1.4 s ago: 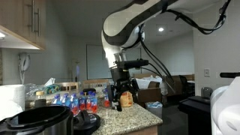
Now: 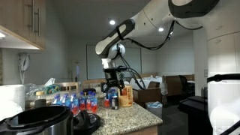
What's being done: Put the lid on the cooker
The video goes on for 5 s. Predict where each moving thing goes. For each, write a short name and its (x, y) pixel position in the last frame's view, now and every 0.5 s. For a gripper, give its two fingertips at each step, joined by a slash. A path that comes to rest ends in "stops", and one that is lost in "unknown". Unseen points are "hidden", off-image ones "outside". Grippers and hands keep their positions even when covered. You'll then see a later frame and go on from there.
black pressure cooker lid: (83, 123) (83, 123) (83, 123) (83, 123) (83, 123) (82, 123) (81, 124) (81, 124) (81, 124) (78, 124) (76, 124)
gripper: (121, 96)/(108, 99) (108, 103)/(96, 103) (89, 109)/(76, 109) (89, 109)/(77, 109) (97, 112)/(88, 110) (96, 119)/(89, 116) (93, 116)/(89, 111) (90, 110)/(86, 104) (85, 116)/(81, 108) (77, 118)/(74, 108) (74, 118)/(71, 112)

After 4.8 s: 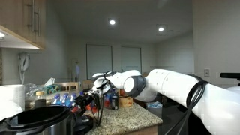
black pressure cooker lid: (76, 124) (77, 124) (78, 123) (80, 122) (84, 122) (88, 123) (93, 125) (95, 127) (94, 127) (93, 126) (87, 121)
gripper: (74, 118)/(71, 109) (75, 119)/(73, 115) (79, 119)/(78, 117) (81, 117)/(81, 115) (90, 117)/(90, 115) (96, 116)/(97, 115) (99, 119)/(101, 117) (99, 121)/(100, 118) (98, 121)/(99, 118) (96, 120)/(97, 118) (88, 115)/(89, 113)

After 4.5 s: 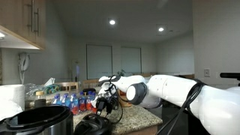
black pressure cooker lid: (93, 127) (87, 121) (81, 116) (72, 111) (63, 108) (59, 102) (62, 97) (68, 91) (74, 94) (76, 94) (74, 93)
gripper: (97, 120)/(98, 118) (88, 115)/(89, 113) (83, 107)/(84, 105) (72, 104)/(73, 101) (62, 101)/(61, 99) (59, 96)/(59, 94) (62, 89)/(61, 87) (67, 85)/(66, 83) (74, 88)/(73, 85) (78, 86)/(77, 83) (77, 83)/(77, 81)

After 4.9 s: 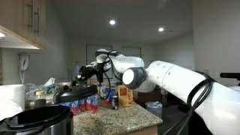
black pressure cooker lid: (76, 93) (65, 97) (54, 103) (45, 108) (41, 109) (41, 110) (41, 111) (37, 112) (35, 112) stops
gripper: (78, 83)/(77, 81) (71, 84)/(71, 81) (60, 89)/(59, 85) (53, 92)/(52, 89) (49, 94)/(48, 90) (51, 95)/(51, 91) (52, 96)/(52, 92) (46, 97)/(46, 93) (43, 97)/(43, 94) (41, 99)/(41, 96) (41, 100)/(41, 96)

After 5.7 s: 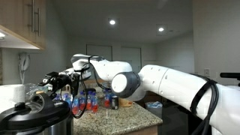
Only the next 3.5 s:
gripper: (40, 101)/(40, 86) (42, 97)/(42, 81) (50, 87)/(48, 73) (52, 78)/(46, 66) (59, 67)/(50, 58) (68, 62)/(57, 55) (79, 60)/(67, 55) (81, 60)/(70, 56)

